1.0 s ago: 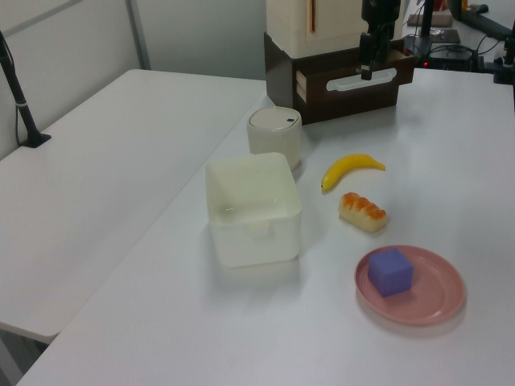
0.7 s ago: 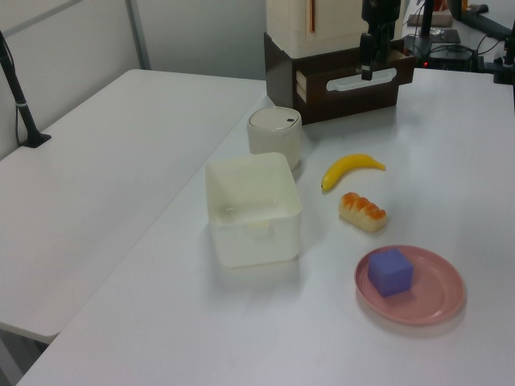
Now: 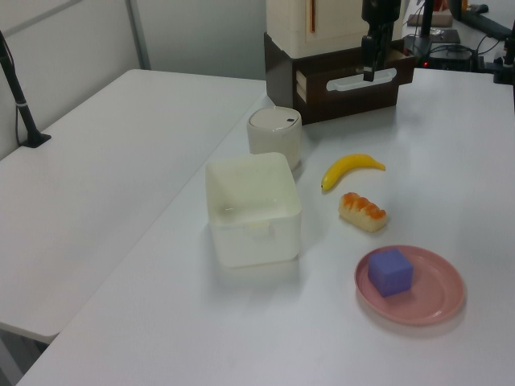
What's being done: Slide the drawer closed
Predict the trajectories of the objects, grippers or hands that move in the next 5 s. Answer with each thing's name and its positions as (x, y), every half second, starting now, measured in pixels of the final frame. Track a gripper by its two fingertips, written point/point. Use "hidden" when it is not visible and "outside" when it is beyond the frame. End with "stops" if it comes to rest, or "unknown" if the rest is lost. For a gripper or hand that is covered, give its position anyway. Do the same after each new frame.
dark brown drawer with white handle: (354, 75) (354, 75) (354, 75) (354, 75) (354, 75) (354, 75) (354, 75) (353, 73) (350, 69) (346, 65) (344, 63)
gripper: (379, 65)/(368, 79) (377, 78)/(377, 78) (377, 78)/(377, 78) (377, 90)/(377, 90) (369, 96)/(369, 97) (371, 100)/(370, 100) (369, 102)/(369, 102) (363, 102)/(363, 102) (362, 95)/(361, 95) (358, 90)/(358, 90) (357, 90)/(356, 90)

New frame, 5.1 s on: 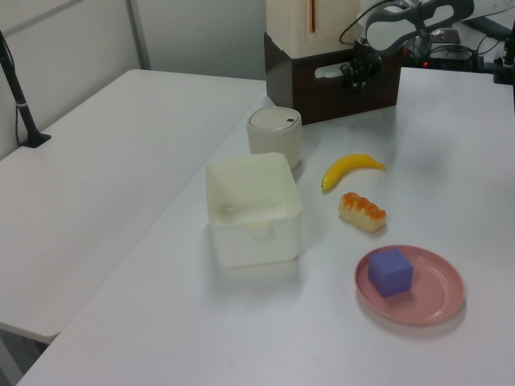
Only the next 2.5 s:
gripper: (357, 90)/(357, 90) (356, 89)/(355, 89) (346, 89)/(346, 89) (348, 88)/(347, 89) (354, 84)/(354, 84) (368, 70)/(365, 74)

